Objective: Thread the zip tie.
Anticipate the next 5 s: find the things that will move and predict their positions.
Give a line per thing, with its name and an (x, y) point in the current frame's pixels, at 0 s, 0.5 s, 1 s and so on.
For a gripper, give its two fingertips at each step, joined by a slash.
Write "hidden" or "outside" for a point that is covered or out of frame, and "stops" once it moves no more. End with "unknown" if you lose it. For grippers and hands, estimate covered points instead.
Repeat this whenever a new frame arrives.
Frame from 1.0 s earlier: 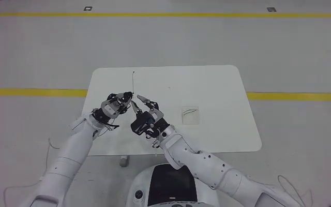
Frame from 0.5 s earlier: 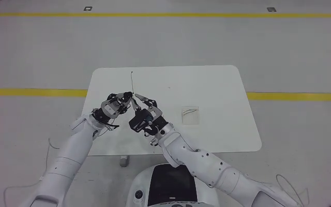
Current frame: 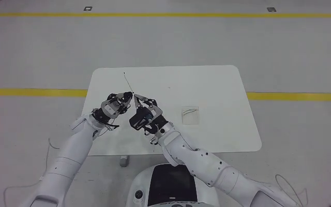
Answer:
thin black zip tie: (129, 84) (130, 87) (132, 90) (134, 92) (136, 93) (138, 94) (139, 94) (142, 94) (144, 95) (143, 98) (141, 101)
robot's right gripper: (135, 94)/(135, 94) (138, 94)/(138, 94) (141, 94)/(142, 94) (146, 95)/(146, 94) (148, 95)/(149, 94) (149, 95)/(150, 95) (151, 95)/(152, 94) (154, 94)/(154, 94) (156, 94)/(156, 94) stops

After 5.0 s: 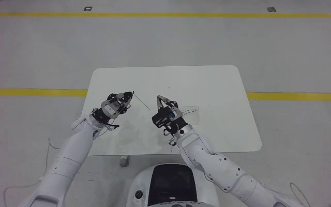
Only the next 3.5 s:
thin black zip tie: (141, 101) (141, 101) (144, 107) (141, 107) (140, 106) (132, 99) stops
black holder with eyelet: (128, 96) (128, 96) (132, 103) (130, 103) (128, 103) (118, 96) stops
robot's left gripper: (132, 93)/(132, 93) (132, 93)/(132, 93) (136, 100)/(136, 99) (134, 100)/(133, 100) (132, 100)/(132, 100) (122, 93)/(122, 93) stops
robot's right gripper: (158, 95)/(158, 95) (155, 100)/(167, 91) (158, 107)/(187, 89) (162, 107)/(189, 90) (168, 105)/(196, 90) (172, 103)/(199, 90) stops

